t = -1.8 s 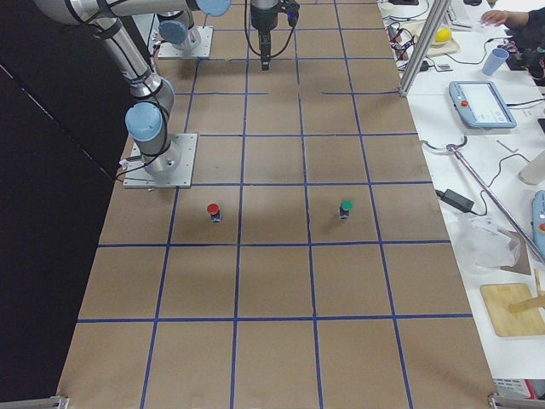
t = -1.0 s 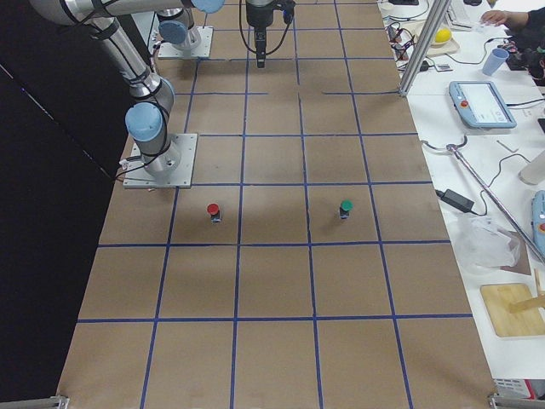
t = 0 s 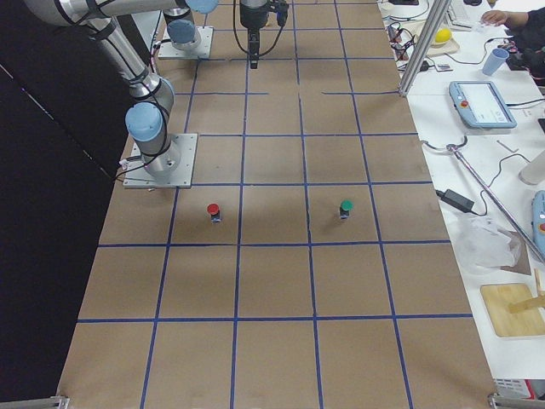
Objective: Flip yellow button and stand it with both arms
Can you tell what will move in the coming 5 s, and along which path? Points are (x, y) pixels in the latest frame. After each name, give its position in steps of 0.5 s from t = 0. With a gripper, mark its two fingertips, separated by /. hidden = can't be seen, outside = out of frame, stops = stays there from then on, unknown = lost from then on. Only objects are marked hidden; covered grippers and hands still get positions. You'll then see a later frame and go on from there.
robot's left gripper: outside outside outside/(274, 6) (275, 6)/(266, 12) (271, 12)/(261, 17) (273, 14)/(262, 19) (271, 16)/(263, 20) (269, 18)/(265, 20) (272, 17)/(268, 19) (275, 21)/(271, 23) (277, 25)/(274, 25)
robot's right gripper: (254, 52)/(254, 68) (251, 54)/(251, 70) (246, 56)/(246, 72) (256, 50)/(256, 66) (275, 48)/(276, 64) (273, 55)/(273, 71) (272, 55)/(272, 71) (272, 56)/(273, 72) (272, 56)/(272, 72) (272, 56)/(272, 72) (279, 46)/(270, 63)

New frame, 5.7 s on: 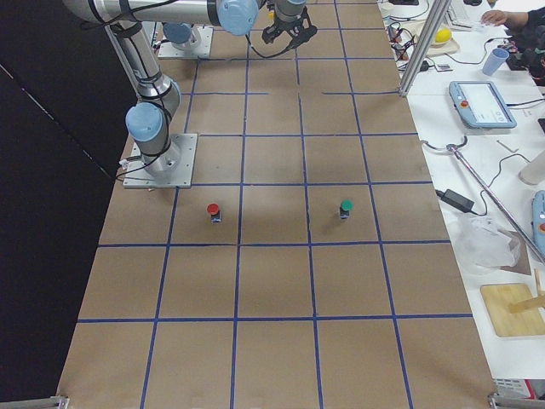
robot's left gripper: (274, 5)/(274, 0) outside outside outside outside outside outside outside outside outside (272, 10)/outside
robot's right gripper: (292, 25)/(271, 39) (293, 8)/(269, 20) outside/(266, 6) outside/(260, 3) outside outside outside outside outside (281, 9)/(271, 16) (280, 53)/(274, 63)

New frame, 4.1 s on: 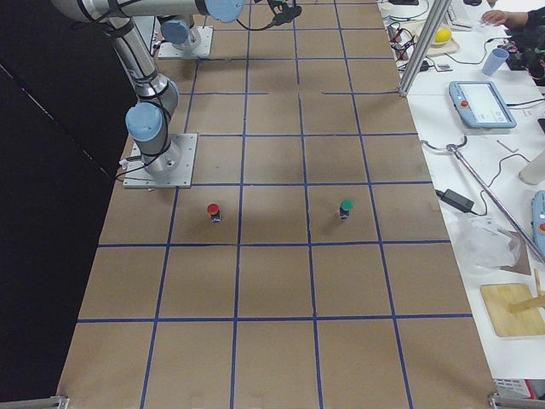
yellow push button: hidden hidden (279, 94) (282, 110) (287, 142) (289, 165) (291, 186) (293, 205) (289, 206) (285, 208) (283, 209)
robot's left gripper: outside (273, 2)/outside (273, 12)/(274, 4) (283, 6)/(285, 6) outside stops
robot's right gripper: outside (282, 21)/(272, 28) (281, 68)/(275, 78) (289, 116)/(286, 125) (292, 148)/(291, 156) (301, 178)/(302, 187) (301, 196)/(302, 205) (295, 199)/(296, 208) (291, 199)/(292, 208) (288, 203)/(289, 212) (287, 203)/(287, 214)

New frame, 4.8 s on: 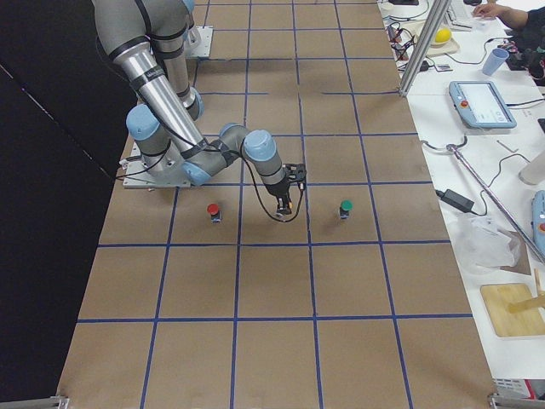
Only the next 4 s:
robot's right gripper: (288, 203)/(288, 213) (287, 201)/(287, 215) (291, 196)/(291, 217) (297, 178)/(295, 201) (288, 128)/(285, 150) (273, 80)/(268, 98) (272, 57)/(268, 74) (276, 58)/(272, 74) (272, 63)/(268, 77)

